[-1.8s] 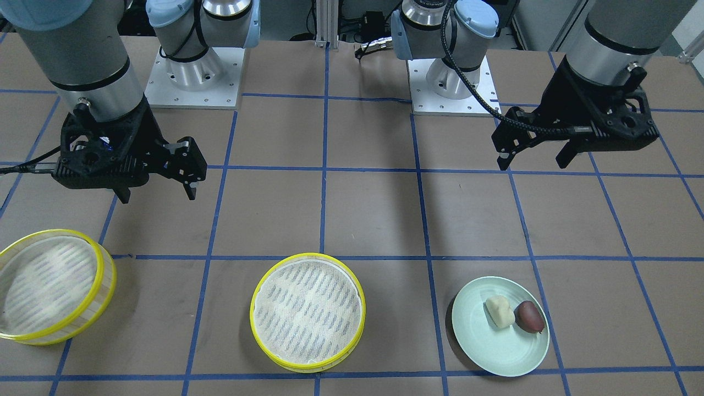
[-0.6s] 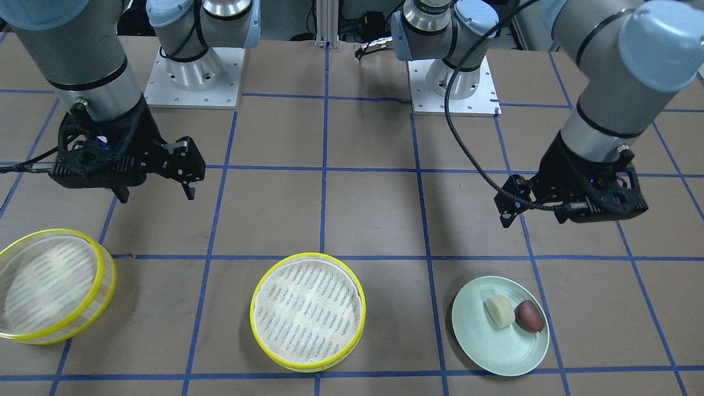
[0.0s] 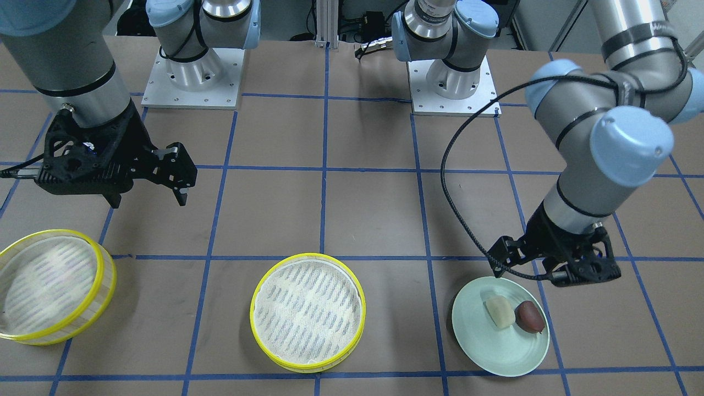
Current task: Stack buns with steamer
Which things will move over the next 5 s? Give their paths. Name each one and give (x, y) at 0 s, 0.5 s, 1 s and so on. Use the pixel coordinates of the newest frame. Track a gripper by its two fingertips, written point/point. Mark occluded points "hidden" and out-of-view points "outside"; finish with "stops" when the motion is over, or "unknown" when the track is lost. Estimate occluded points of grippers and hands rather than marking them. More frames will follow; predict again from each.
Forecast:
white bun: (499, 311) (499, 315) (498, 318) (471, 323) (418, 329) (378, 328) (349, 320) (335, 324) (332, 326) (332, 326) hidden
yellow-rimmed steamer tray: (51, 286) (51, 286) (51, 286) (51, 286) (51, 286) (51, 280) (52, 270) (81, 262) (171, 269) (273, 280) (286, 288)
robot's left gripper: (534, 283)/(490, 289) (525, 300)/(487, 308) (508, 306)/(480, 314) (494, 320)/(487, 322) (437, 331)/(432, 334) (350, 322)/(347, 324) (341, 308)/(322, 318) (347, 299)/(311, 316) (421, 311)/(379, 315) (513, 316)/(467, 308) (545, 332)/(501, 315)
robot's right gripper: (170, 212)/(110, 214) (73, 256)/(12, 262) (18, 280)/outside (1, 287)/outside (3, 288)/outside outside outside (12, 265)/(7, 266) (100, 263)/(95, 263) (219, 269)/(215, 268) (247, 280)/(243, 279)

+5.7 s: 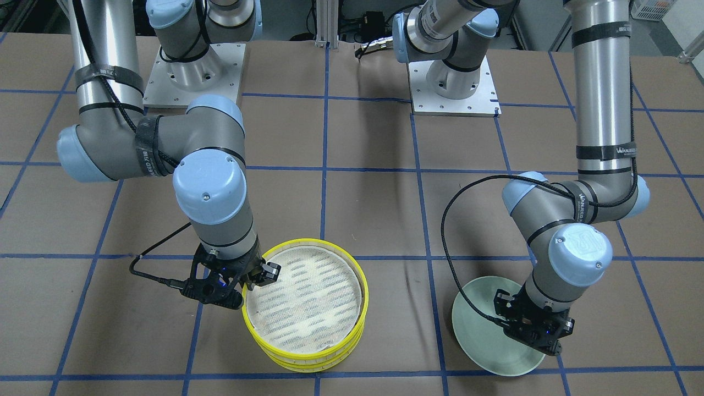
brown bun: hidden hidden (511, 335) (449, 325) (376, 306) (346, 304) (340, 313) (328, 317) stops
robot's left gripper: (531, 335)/(500, 321) (525, 335)/(519, 333) (521, 339)/(515, 339) (453, 331)/(449, 332) (375, 311)/(372, 312) (342, 305)/(339, 307) (353, 301)/(325, 315) (397, 290)/(355, 297) (493, 249)/(443, 251) (535, 206)/(483, 208) (530, 201)/(480, 203)
robot's right gripper: (250, 283)/(246, 282) (250, 286)/(247, 285) (253, 289)/(246, 287) (257, 296)/(222, 290) (200, 257)/(147, 255) (177, 213)/(120, 215) (178, 210)/(121, 212) (179, 211)/(123, 213) (179, 211)/(122, 212) (178, 208)/(121, 210) (173, 180)/(112, 180)

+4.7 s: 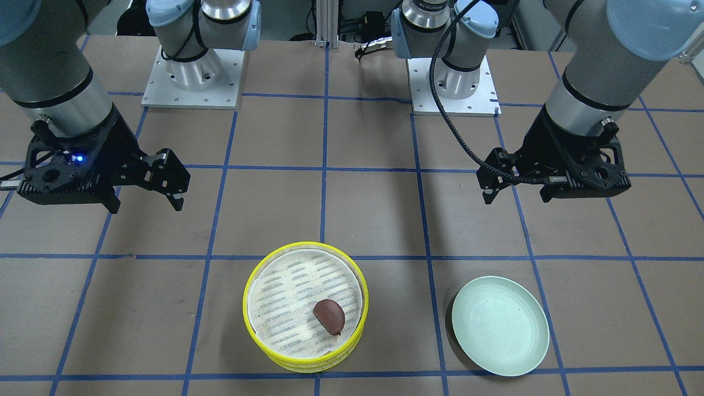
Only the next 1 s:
robot's right gripper: (177, 198)/(119, 199) (174, 164)/(113, 163) (183, 160)/(122, 157)

